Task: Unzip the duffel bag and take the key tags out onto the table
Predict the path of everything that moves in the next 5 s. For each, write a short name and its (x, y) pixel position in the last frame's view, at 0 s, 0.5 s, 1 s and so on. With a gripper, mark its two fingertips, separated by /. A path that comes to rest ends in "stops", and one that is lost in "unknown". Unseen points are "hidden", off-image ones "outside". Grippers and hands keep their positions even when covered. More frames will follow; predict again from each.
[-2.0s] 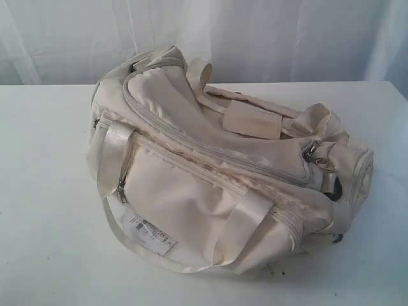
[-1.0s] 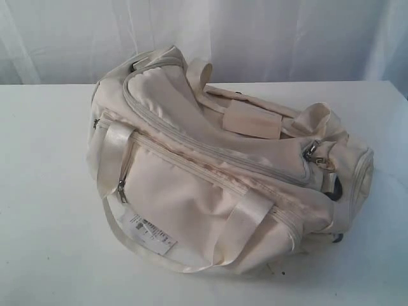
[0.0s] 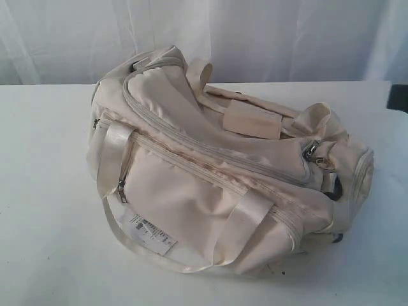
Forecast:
robot's left gripper: outside outside outside outside outside (25, 128)/(26, 128) (58, 82)/(59, 82) (104, 75)/(106, 76) (187, 128)/(189, 130) (268, 128)/(270, 129) (297, 135)/(317, 139)
robot's right gripper: (401, 103)/(401, 103) (328, 119)/(332, 119) (310, 137)/(343, 131) (330, 106)/(331, 105) (336, 73)/(338, 72) (338, 71)/(340, 71) (325, 79)/(359, 73) (320, 144)/(358, 132) (327, 153)/(330, 153) (330, 124)/(333, 124) (330, 114)/(333, 113)

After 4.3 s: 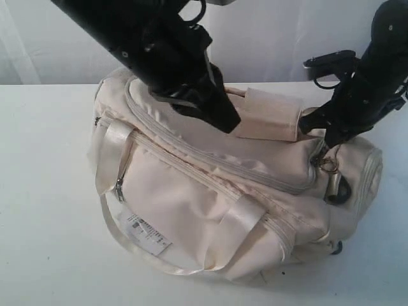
robot's left gripper: (235, 124)/(237, 125) (298, 135)/(301, 136) (303, 126)/(337, 129) (313, 130)/(346, 133) (320, 137)/(353, 141) (332, 142)/(342, 143) (333, 142)/(336, 143) (316, 171)/(320, 172) (290, 183)/(293, 184) (242, 191)/(245, 193) (191, 177)/(193, 180)
robot's right gripper: (329, 144)/(332, 143) (330, 114)/(333, 113) stops

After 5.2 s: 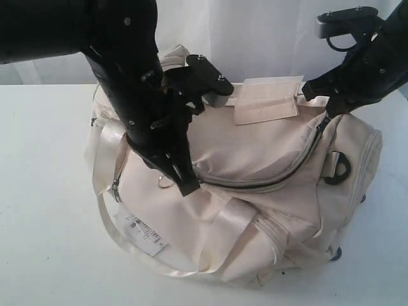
cream duffel bag: (228, 165) (229, 166) (229, 167) (229, 168) (229, 168) (229, 168) (229, 168) (229, 168) (229, 168) (230, 169) (237, 171)
robot's left gripper: (176, 168)/(178, 170) (163, 158)/(166, 161) (177, 161)/(179, 164) (189, 163)/(191, 166) (191, 166)/(193, 169) (192, 166)/(195, 169) (194, 166)/(196, 169) (189, 166)/(191, 169) (150, 141)/(152, 144) (118, 127)/(121, 130) (76, 111)/(78, 113)
robot's right gripper: (329, 113)/(332, 112) (306, 114)/(335, 108) (297, 98)/(323, 91) (268, 161)/(282, 138) (254, 193)/(270, 142) (295, 204)/(305, 142) (268, 213)/(278, 155) (264, 198)/(264, 193) (274, 208)/(275, 204) (285, 208)/(285, 203) (311, 201)/(312, 197)

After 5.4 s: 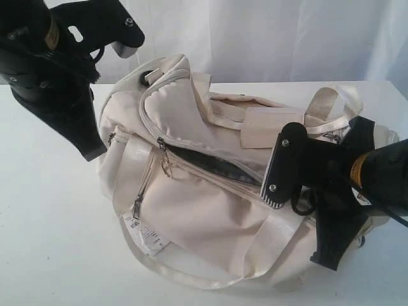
cream duffel bag: (240, 172) (241, 172) (241, 172) (240, 172) (238, 172) (236, 172) (237, 174) (237, 174) (236, 175) (234, 179) (234, 186)
robot's left gripper: (82, 116)/(84, 119) (127, 163)/(129, 164) (132, 144)/(169, 163) (144, 152)/(179, 169) (127, 140)/(137, 145) (108, 143)/(113, 146) (120, 155)/(124, 159) (120, 158)/(124, 161) (119, 153)/(123, 157) (102, 123)/(106, 126) (107, 128)/(111, 130)
robot's right gripper: (310, 195)/(311, 191) (311, 182)/(312, 178) (308, 182)/(310, 178) (306, 181)/(308, 177) (300, 183)/(304, 176) (256, 181)/(285, 142) (169, 178)/(188, 132) (160, 168)/(168, 147) (169, 173)/(170, 171) (177, 186)/(177, 184) (186, 223)/(186, 220)

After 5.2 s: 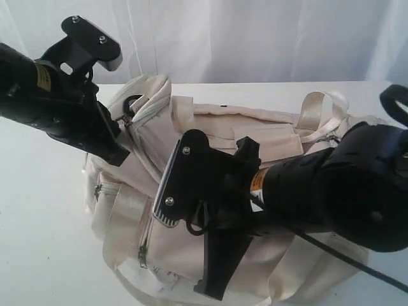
robot's left gripper: (110, 126)/(114, 129) (127, 111)/(131, 114) (116, 117)/(119, 121) (119, 120)/(122, 123) (117, 121)/(120, 124) (135, 109)/(138, 112) (148, 91)/(150, 94) (149, 84)/(152, 86) (117, 46)/(151, 65) (57, 34)/(60, 36) outside
robot's right gripper: (192, 227)/(193, 225) (198, 225)/(199, 223) (182, 225)/(202, 184) (121, 165)/(154, 125) (125, 154)/(130, 149) (132, 160)/(135, 158) (127, 168)/(130, 165) (125, 172)/(129, 169) (123, 186)/(127, 183) (124, 188)/(127, 185) (107, 205)/(146, 174)

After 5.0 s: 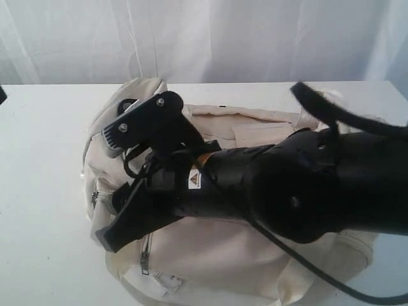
cream duffel bag: (237, 193) (238, 193) (238, 193) (238, 193) (238, 193) (238, 193) (238, 193) (238, 192) (238, 190) (239, 184) (240, 177)
robot's left gripper: outside outside (8, 215)/(11, 217) (11, 211)/(14, 213) (13, 209)/(15, 210) stops
robot's right gripper: (107, 205)/(146, 174) (156, 140)/(193, 116) (247, 140)/(274, 112) (246, 184)/(259, 148) (253, 199)/(257, 159) (252, 204)/(256, 165) (241, 208)/(247, 170) (236, 198)/(238, 186) (223, 101)/(224, 99) (230, 51)/(231, 50) (251, 28)/(252, 27)

